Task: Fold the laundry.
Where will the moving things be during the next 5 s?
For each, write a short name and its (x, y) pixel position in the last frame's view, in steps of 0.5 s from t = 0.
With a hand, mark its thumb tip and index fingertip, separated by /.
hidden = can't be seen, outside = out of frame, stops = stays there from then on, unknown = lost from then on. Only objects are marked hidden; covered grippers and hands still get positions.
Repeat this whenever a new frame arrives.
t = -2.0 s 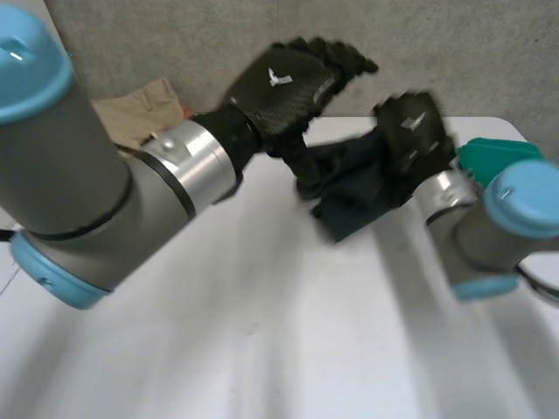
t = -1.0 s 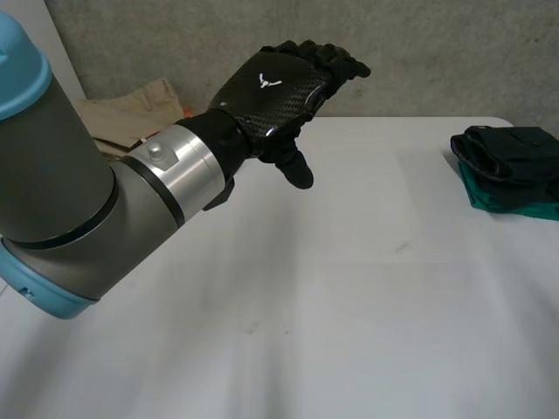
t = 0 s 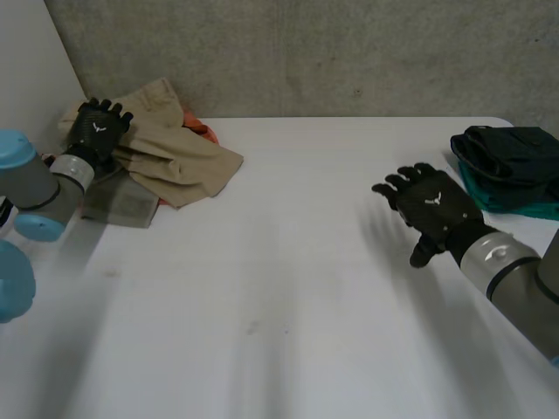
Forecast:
khaki shorts: (155, 145) (230, 203) (304, 260) (278, 239) (252, 218) (269, 226) (296, 241) (302, 240) (305, 202) (302, 130) (294, 205)
left robot hand: (116, 168)/(131, 115) (220, 202)/(235, 155) (323, 236)/(339, 194) (287, 163)/(298, 128) (252, 91)/(257, 61) (220, 150)/(227, 100) (189, 243)/(199, 166) (182, 267)/(188, 205) (187, 251)/(186, 229) outside (175, 74)/(175, 48)
right robot hand: (416, 264)/(374, 188) (426, 256)/(386, 178) (436, 248)/(398, 168) (433, 252)/(399, 172) (430, 257)/(400, 176) (411, 240)/(376, 160) (390, 217)/(345, 140) (330, 193)/(298, 140) (341, 131)/(321, 103) outside (411, 120)/(402, 89)

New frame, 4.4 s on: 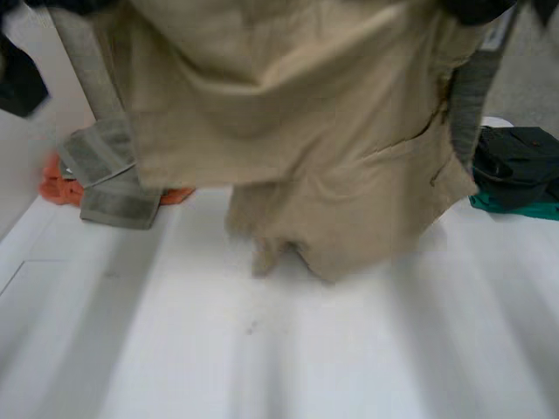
khaki shorts: (304, 115) (296, 190) (298, 240) (301, 253) (301, 253) (301, 252) (301, 251) (316, 266) (337, 271) (327, 239) (323, 239)
left robot hand: outside (175, 74)/(175, 48) (184, 89)/(185, 24) (208, 267)/(223, 193) (216, 372)/(238, 315) (214, 362)/(233, 317) (215, 354)/(232, 321) (213, 362)/(226, 340) (219, 308)/(231, 288) (235, 181)/(254, 132) (246, 199)/(272, 127)
right robot hand: outside (411, 120)/(402, 89) (393, 127)/(379, 63) (419, 235)/(380, 164) (431, 292)/(395, 253) (424, 282)/(401, 260) (427, 279)/(407, 260) (463, 291)/(441, 275) (493, 271)/(469, 252) (439, 203)/(419, 154) (434, 253)/(416, 215)

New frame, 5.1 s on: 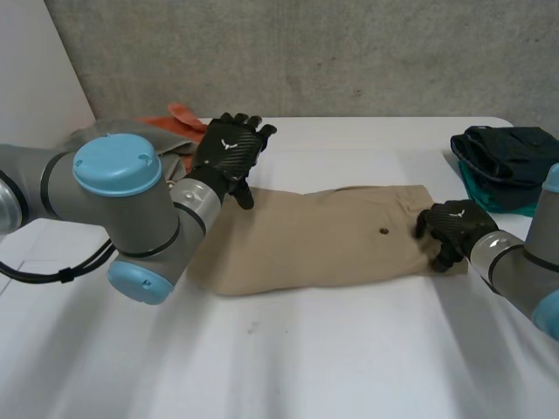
khaki shorts: (323, 239) (348, 254) (335, 256) (322, 259) (318, 262) (316, 262) (387, 225) (475, 179) (529, 151) stops
left robot hand: (249, 206)/(275, 130) (244, 194)/(269, 107) (260, 231)/(277, 149) (275, 268)/(285, 191) (272, 243)/(294, 163) (317, 239)/(377, 142) (319, 223)/(384, 122) (311, 203)/(372, 101) (312, 191)/(374, 87) (329, 190)/(396, 80) (247, 187)/(292, 109)
right robot hand: (436, 267)/(418, 234) (445, 208)/(423, 179) (410, 237)/(385, 191) (375, 266)/(347, 204) (377, 255)/(346, 181) (342, 302)/(308, 227) outside outside outside outside outside

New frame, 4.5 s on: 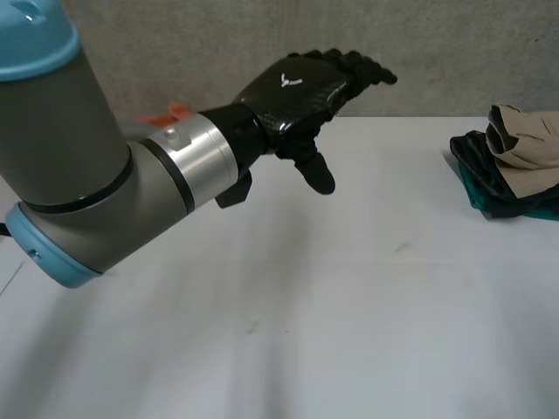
grey towel: (126, 171) (125, 169) (125, 167) (158, 183) (242, 225) (326, 267) (342, 275) (339, 269) (332, 223) (350, 141) (360, 184)
left robot hand: (329, 190)/(396, 80) (247, 187)/(292, 109) (165, 183)/(187, 138) (151, 200)/(165, 167) (241, 247)/(266, 197) (331, 295)/(367, 226) (333, 285)/(360, 236) (311, 239)/(325, 213) (281, 135)/(293, 107) outside outside
right robot hand: outside outside outside (458, 255)/(426, 177) (468, 262)/(437, 183) (478, 269)/(448, 189) (475, 277)/(446, 198) (458, 284)/(432, 207) (421, 229)/(407, 173) (445, 26)/(434, 13) (392, 94)/(376, 71)

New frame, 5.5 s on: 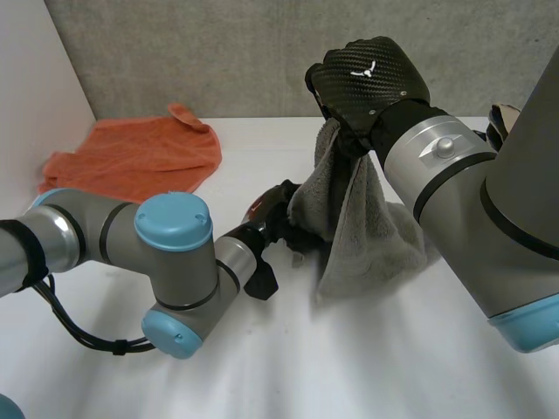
grey towel: (363, 222) (325, 244) (316, 150) (310, 155) (332, 209) (310, 223) (311, 223) (309, 219) (307, 199) (306, 169) (306, 139)
left robot hand: (320, 244)/(311, 201) (227, 200)/(224, 176) (220, 100)/(226, 74) (205, 189)/(216, 166) (201, 215)/(211, 190) (157, 177)/(167, 155) (158, 180)/(169, 157) (158, 184)/(169, 160) (155, 182)/(166, 158) (150, 177)/(162, 153) (145, 171)/(158, 148)
right robot hand: (347, 150)/(328, 120) (404, 185)/(388, 163) (404, 79)/(391, 54) (393, 155)/(377, 133) (398, 251)/(400, 206) (446, 277)/(415, 227) (436, 293)/(412, 244) (432, 274)/(416, 242) (442, 228)/(429, 209) (458, 180)/(446, 163) (475, 132)/(463, 118)

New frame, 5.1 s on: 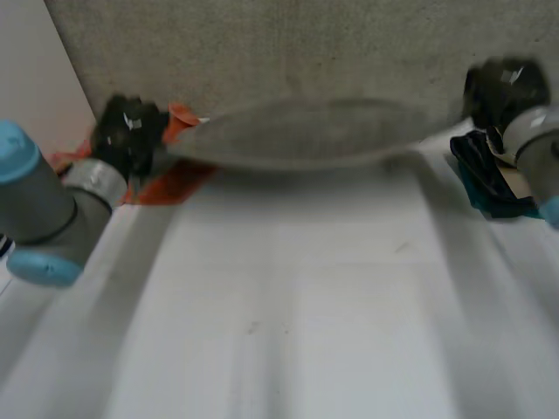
grey towel: (306, 134) (314, 284) (314, 271) (313, 261) (310, 260) (304, 257) (304, 258) (352, 264) (345, 267) (297, 267) (314, 272)
left robot hand: (144, 170)/(157, 147) (115, 360)/(144, 330) (169, 254)/(187, 229) (185, 236)/(207, 199) (174, 253)/(208, 194) (161, 216)/(193, 155) (155, 234)/(192, 175) (159, 230)/(195, 162) (159, 238)/(196, 164) (169, 250)/(207, 170) (211, 250)/(255, 168)
right robot hand: (479, 122)/(466, 109) (542, 299)/(514, 278) (491, 255)/(470, 231) (466, 250)/(443, 212) (455, 278)/(422, 216) (468, 285)/(431, 217) (474, 297)/(433, 227) outside outside (255, 285)/(234, 247) (402, 291)/(387, 259)

